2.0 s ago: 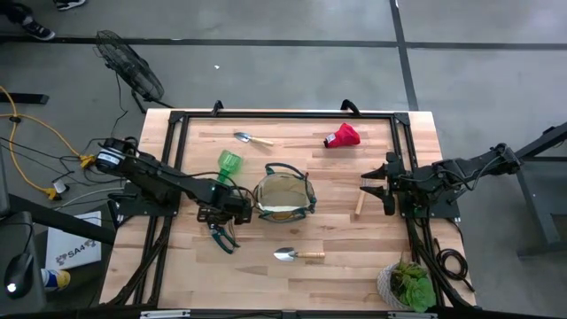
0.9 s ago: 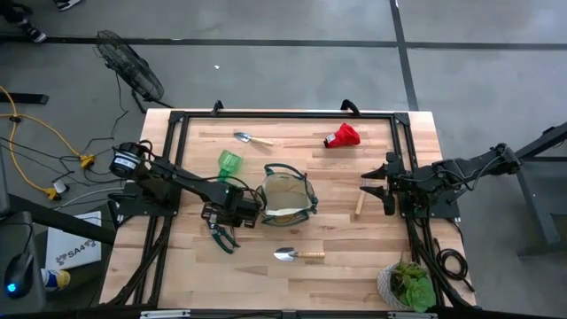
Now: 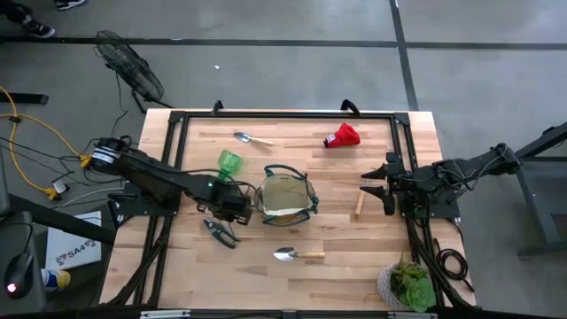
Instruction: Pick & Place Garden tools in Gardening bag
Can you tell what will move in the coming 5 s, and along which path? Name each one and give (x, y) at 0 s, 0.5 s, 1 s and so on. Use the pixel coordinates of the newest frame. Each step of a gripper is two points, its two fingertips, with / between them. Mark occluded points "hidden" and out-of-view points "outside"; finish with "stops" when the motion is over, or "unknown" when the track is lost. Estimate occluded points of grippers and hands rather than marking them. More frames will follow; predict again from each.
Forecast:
teal pruning shears: (221, 234) (220, 226) (225, 217) (237, 204) (228, 199) (243, 193) (251, 186) (251, 183) (252, 188) (255, 187) (259, 186)
robot's left gripper: (231, 217)/(231, 217) (234, 206)/(234, 206) (231, 201)/(231, 201) (232, 187)/(232, 187) (234, 182)/(234, 182) (238, 175)/(238, 175) (247, 174)/(247, 174) (253, 167)/(253, 167) (258, 171)/(258, 171) stops

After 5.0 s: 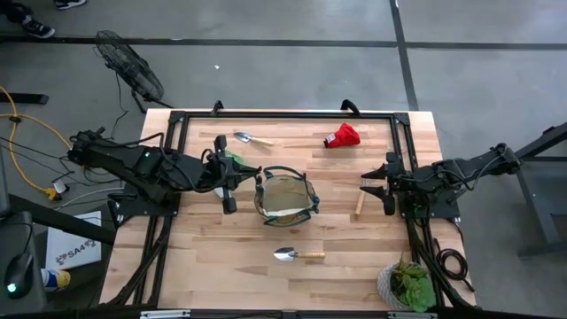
robot's left gripper: (260, 171)/(260, 171) (260, 173)/(260, 173) (260, 174)/(260, 174) (260, 175)/(260, 175) (258, 178)/(258, 178) (248, 181)/(248, 181) (249, 188)/(249, 188) (246, 190)/(246, 190) (253, 191)/(253, 191) (255, 205)/(255, 205) (262, 192)/(262, 192)

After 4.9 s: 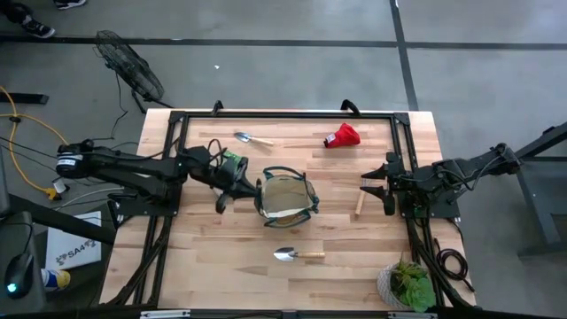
robot's left gripper: (261, 195)/(261, 195) (258, 202)/(258, 202) (256, 207)/(255, 207) (258, 200)/(254, 208) (252, 191)/(248, 201) (233, 176)/(229, 185) (231, 177)/(228, 185) (232, 174)/(229, 182) (232, 172)/(230, 180) (232, 173)/(230, 181) (231, 177)/(228, 186)
robot's right gripper: (359, 187)/(360, 177) (359, 187)/(360, 177) (359, 187)/(360, 177) (359, 187)/(360, 177) (359, 187)/(360, 177) (359, 187)/(360, 177) (360, 186)/(360, 175) (358, 182)/(360, 175) (357, 172)/(359, 168) (355, 173)/(362, 172) (355, 180)/(365, 180)

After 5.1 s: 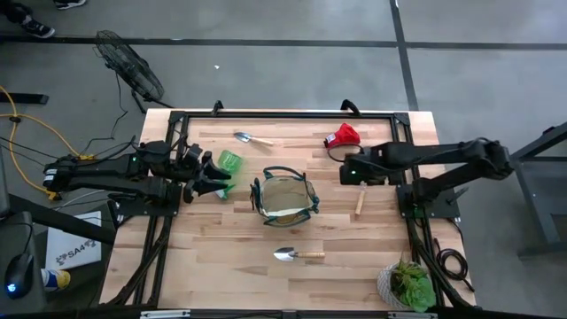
wooden-handled hand rake: (362, 196) (362, 196) (362, 196) (362, 196) (362, 196) (360, 191) (356, 180) (343, 166) (318, 156) (290, 161) (273, 165)
robot's left gripper: (231, 178)/(228, 186) (230, 185)/(226, 193) (229, 189)/(225, 197) (228, 190)/(225, 198) (228, 190)/(225, 198) (228, 190)/(225, 198) (229, 189)/(224, 197) (234, 176)/(229, 187) (242, 158)/(242, 173) (250, 151)/(254, 164) (260, 147)/(264, 157)
robot's right gripper: (355, 180)/(365, 180) (361, 190)/(372, 190) (358, 199)/(368, 200) (358, 204)/(368, 207) (355, 206)/(364, 209) (358, 207)/(361, 207) (352, 204)/(354, 205) (338, 178)/(340, 178) (306, 170)/(306, 171) (282, 183)/(280, 184) (267, 183)/(265, 184)

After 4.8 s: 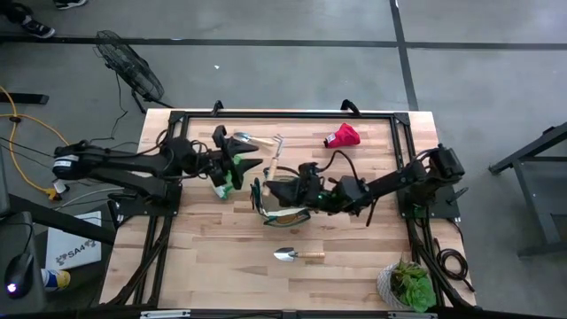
wooden-handled hand rake: (274, 165) (272, 165) (270, 165) (270, 166) (270, 168) (269, 167) (268, 164) (263, 169) (270, 185) (282, 205) (297, 218)
robot's left gripper: (260, 149)/(263, 161) (266, 150)/(269, 159) (274, 155)/(277, 164) (276, 165)/(277, 167) (276, 163)/(277, 166) (275, 161)/(276, 164) (274, 157)/(275, 161) (272, 165)/(272, 170) (265, 196)/(263, 201) (280, 212)/(277, 216) (304, 227)/(301, 230)
robot's right gripper: (267, 184)/(266, 184) (266, 181)/(264, 182) (264, 183)/(262, 184) (264, 181)/(263, 181) (263, 186)/(261, 187) (263, 190)/(261, 191) (260, 205)/(257, 206) (267, 221)/(265, 221) (299, 198)/(297, 189) (302, 197)/(299, 182) (306, 209)/(300, 191)

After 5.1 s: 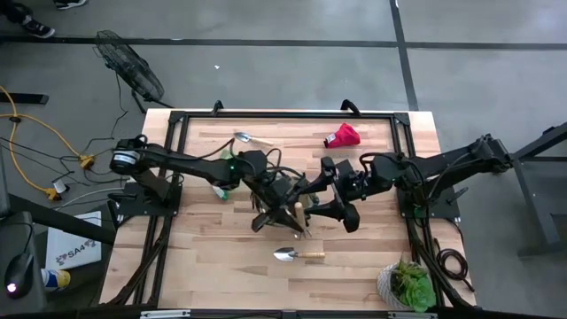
wooden-handled hand rake: (301, 219) (305, 218) (307, 217) (305, 219) (305, 222) (307, 222) (299, 230) (293, 224) (286, 218) (280, 212) (280, 214)
robot's left gripper: (307, 227)/(304, 231) (312, 222)/(309, 225) (313, 221)/(310, 224) (311, 223)/(308, 227) (309, 224)/(303, 231) (286, 220)/(282, 227) (269, 179)/(269, 189) (262, 180)/(263, 190) (260, 185)/(261, 196) stops
robot's right gripper: (306, 211)/(300, 193) (309, 218)/(302, 202) (307, 221)/(299, 205) (304, 216)/(301, 209) (302, 211)/(300, 208) (301, 211)/(300, 207) (292, 224)/(291, 221) (278, 213)/(277, 209) (275, 209)/(275, 206) (273, 204)/(273, 200) (274, 202)/(274, 199)

